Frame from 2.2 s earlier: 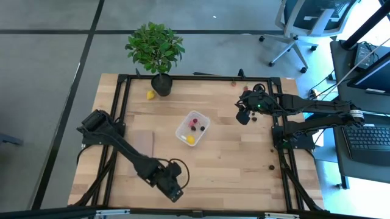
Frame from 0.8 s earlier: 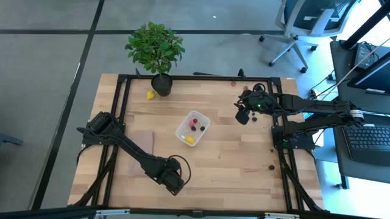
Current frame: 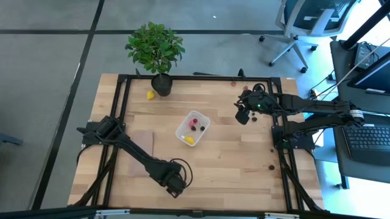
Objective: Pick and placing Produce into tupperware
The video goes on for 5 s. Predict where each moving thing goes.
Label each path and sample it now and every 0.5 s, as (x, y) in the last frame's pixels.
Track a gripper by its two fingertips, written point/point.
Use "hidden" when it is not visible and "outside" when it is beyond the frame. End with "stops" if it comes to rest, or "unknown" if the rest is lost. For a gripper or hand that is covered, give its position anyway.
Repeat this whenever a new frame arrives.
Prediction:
robot's left gripper: (165, 180)/(171, 186) (167, 179)/(171, 183) (182, 155)/(184, 157) (188, 122)/(191, 125) (192, 121)/(195, 123) (191, 121)/(196, 125) (168, 99)/(174, 105) (149, 81)/(157, 87) (149, 83)/(159, 92) (142, 80)/(154, 90) (143, 92)/(153, 100)

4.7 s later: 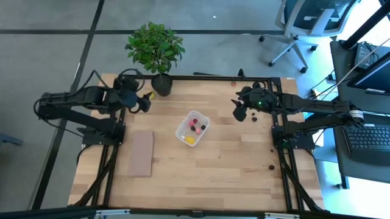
robot's left gripper: (138, 83)/(150, 92) (146, 95)/(154, 102) (146, 95)/(154, 100) (141, 94)/(150, 97) (143, 94)/(152, 96) (145, 94)/(154, 97) (145, 95)/(154, 98) (144, 95)/(154, 98) (146, 95)/(155, 98) (148, 95)/(157, 99) (151, 92)/(159, 97)
robot's right gripper: (231, 100)/(236, 94) (228, 99)/(232, 93) (224, 98)/(229, 92) stops

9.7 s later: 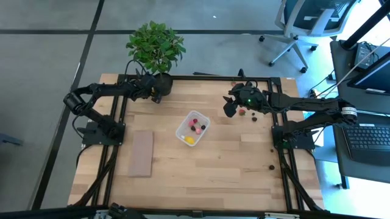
yellow lemon: (151, 94) (158, 101) (166, 109) (174, 115) (184, 118) (193, 121) (197, 124) (197, 127) (196, 131) stops
robot's left gripper: (147, 91)/(156, 95) (149, 92)/(155, 95) (161, 102)/(166, 105) (177, 119)/(179, 120) (186, 119)/(188, 124) (190, 120)/(194, 125) (193, 124)/(197, 129) (191, 125)/(197, 130) (193, 115)/(198, 122) (178, 93)/(182, 100) (174, 100)/(175, 106)
robot's right gripper: (223, 97)/(228, 92) (223, 97)/(229, 92) (223, 98)/(228, 93) (223, 100)/(228, 95) (223, 100)/(228, 95) (223, 101)/(227, 95) (223, 102)/(228, 96) (224, 102)/(228, 96) (227, 103)/(231, 97) (243, 107)/(249, 104) (242, 107)/(249, 105)

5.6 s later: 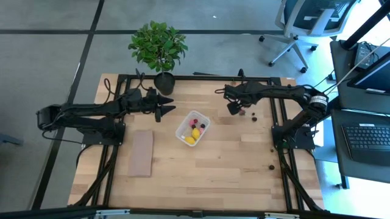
red strawberry with green top: (242, 112) (242, 112) hidden hidden hidden hidden hidden (197, 123) stops
robot's right gripper: (239, 106)/(250, 101) (238, 109)/(249, 104) (234, 114)/(245, 110) (237, 114)/(242, 112) (229, 115)/(233, 114) (206, 113)/(208, 110) (197, 125)/(200, 122) (196, 126)/(199, 121) (214, 126)/(219, 119) (243, 121)/(250, 118) (248, 120)/(256, 118)

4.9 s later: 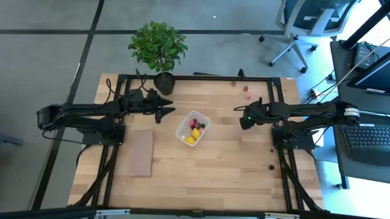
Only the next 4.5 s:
robot's right gripper: (248, 121)/(256, 118) (248, 120)/(256, 117) (248, 120)/(255, 118) (250, 120)/(253, 119) (223, 111)/(225, 109) (197, 112)/(199, 109) (192, 128)/(193, 124) (191, 129)/(193, 124) (196, 125)/(198, 121) (221, 106)/(225, 102)

